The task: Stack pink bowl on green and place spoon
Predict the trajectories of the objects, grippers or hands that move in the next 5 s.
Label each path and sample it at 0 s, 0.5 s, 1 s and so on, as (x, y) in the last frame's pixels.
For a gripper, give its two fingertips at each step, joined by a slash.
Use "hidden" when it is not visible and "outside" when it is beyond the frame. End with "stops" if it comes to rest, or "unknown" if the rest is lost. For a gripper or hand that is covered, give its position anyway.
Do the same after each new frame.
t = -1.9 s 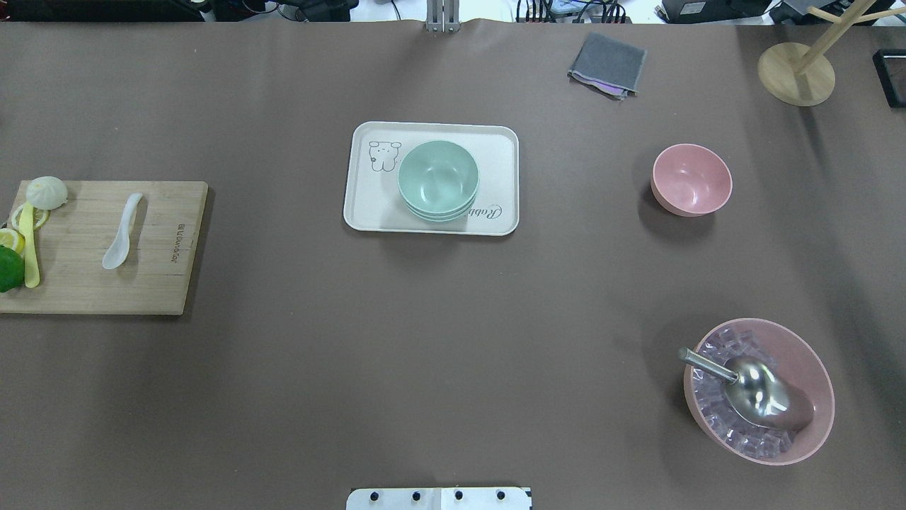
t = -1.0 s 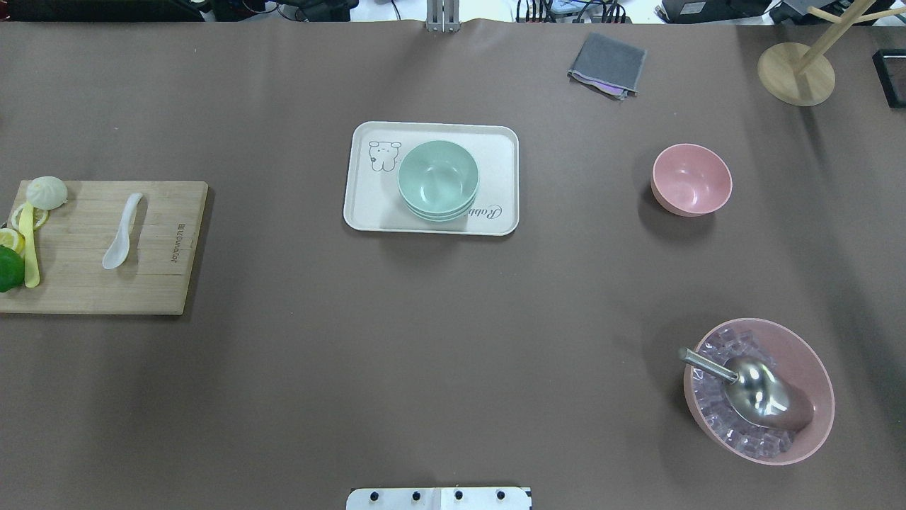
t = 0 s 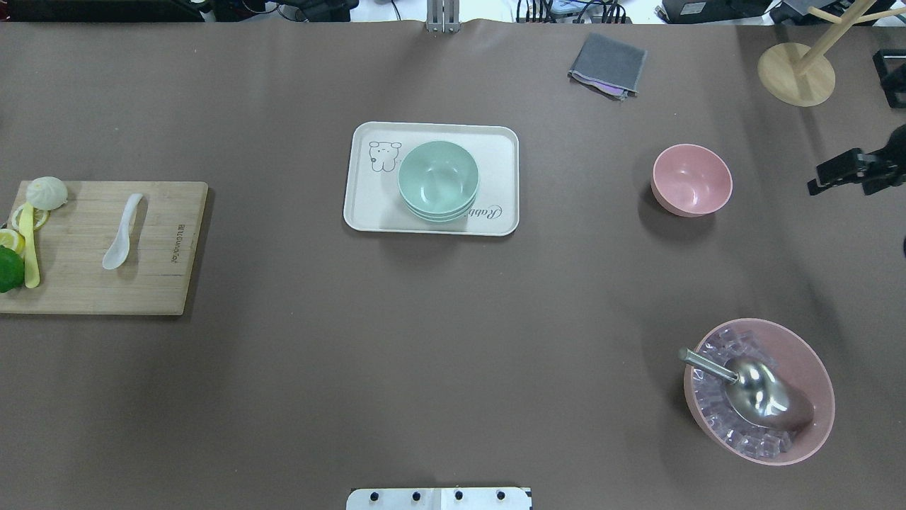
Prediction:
small pink bowl: (691, 180) (691, 180) (691, 180) (692, 180) (681, 173) (614, 133) (546, 93) (446, 130) (428, 158) (429, 162) (433, 168)
robot's left gripper: outside outside outside outside outside outside outside/(4, 182) outside/(48, 191) outside/(53, 191) outside/(57, 191) (42, 204)/(99, 198)
robot's right gripper: (815, 188)/(867, 188) (730, 190)/(778, 189) (710, 177)/(753, 178) (714, 181)/(752, 183) (723, 182)/(727, 183) (691, 136)/(693, 137) (581, 117)/(584, 119) (483, 154)/(486, 156) (466, 178)/(469, 179) stops

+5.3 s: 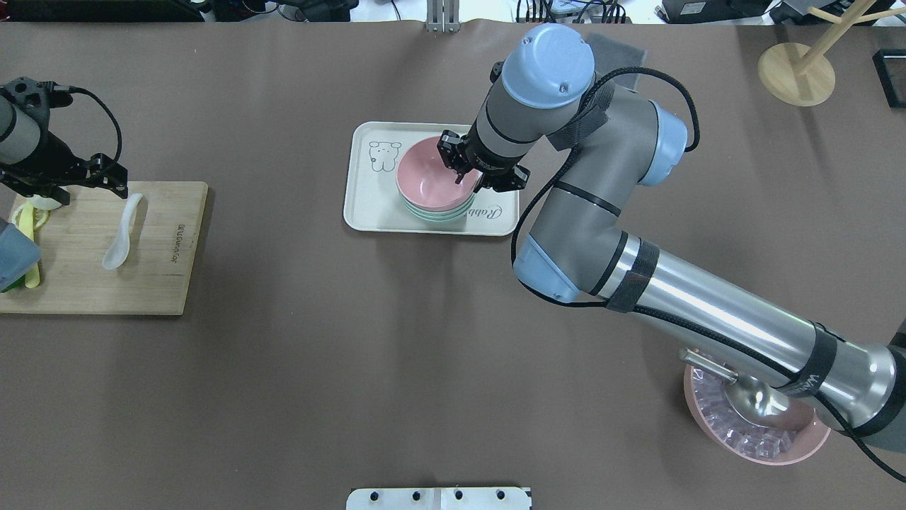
white soup spoon: (122, 235) (122, 235) (122, 235) (126, 235) (135, 235) (235, 214) (345, 191) (410, 176) (422, 170) stops
robot's left gripper: (68, 199)/(123, 194) (96, 204)/(143, 201) (111, 211)/(148, 209) (127, 212)/(141, 211) (139, 212)/(148, 211) (210, 177)/(219, 176) (343, 169)/(352, 167) (417, 129)/(426, 126) (426, 114)/(435, 111) (415, 137)/(431, 133) (334, 119)/(385, 104)
robot's right gripper: (464, 179)/(474, 184) (470, 147)/(518, 171) (540, 136)/(591, 159) (561, 126)/(612, 149) (579, 112)/(630, 136) (684, 109)/(736, 125) (762, 139)/(815, 147) (771, 147)/(824, 154) (771, 146)/(824, 153) (769, 143)/(822, 150) (783, 132)/(836, 141)

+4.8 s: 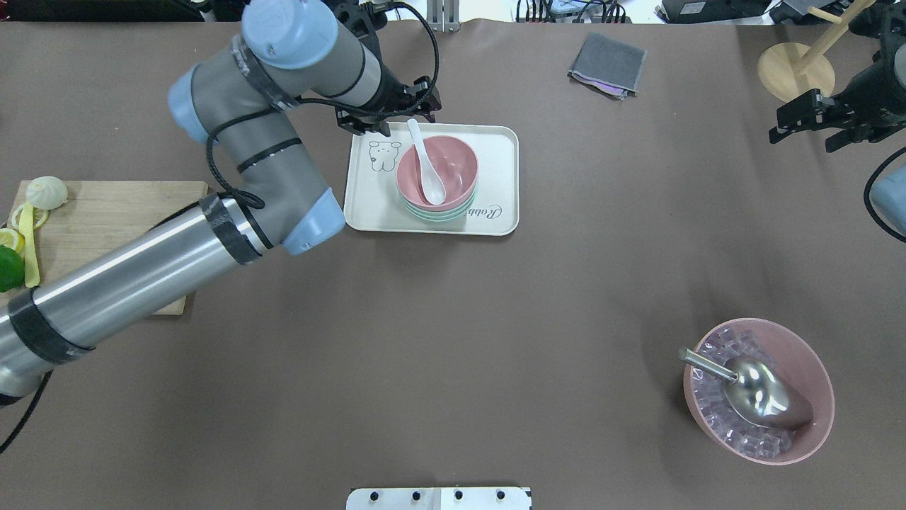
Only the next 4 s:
robot's left gripper: (389, 129)/(426, 117) (217, 126)/(269, 125) outside outside outside outside outside stops
robot's right gripper: (773, 138)/(826, 146) (816, 128)/(871, 131) outside outside outside outside outside outside outside

